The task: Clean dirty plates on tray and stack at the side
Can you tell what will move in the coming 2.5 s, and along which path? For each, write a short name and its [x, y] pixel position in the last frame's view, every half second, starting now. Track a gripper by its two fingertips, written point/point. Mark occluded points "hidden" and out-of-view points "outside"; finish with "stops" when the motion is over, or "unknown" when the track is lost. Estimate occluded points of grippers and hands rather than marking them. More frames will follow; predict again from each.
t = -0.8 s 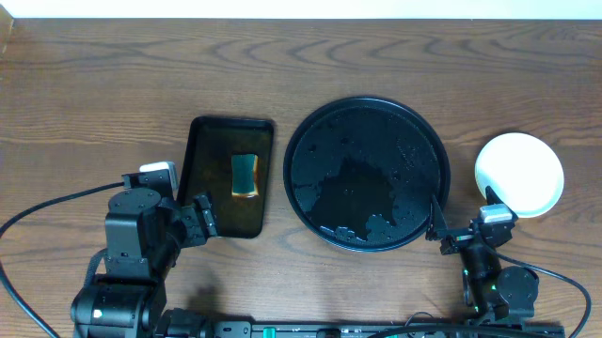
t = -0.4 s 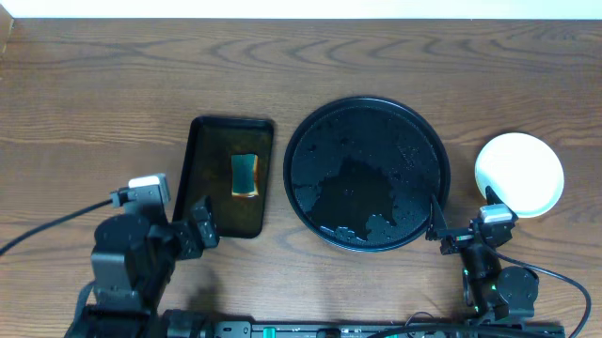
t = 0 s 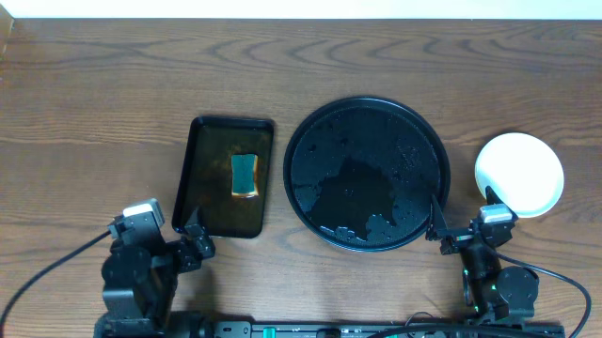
robot's left gripper: [147, 222]/[198, 210] [152, 199]/[200, 190] [156, 194]/[205, 188] stops

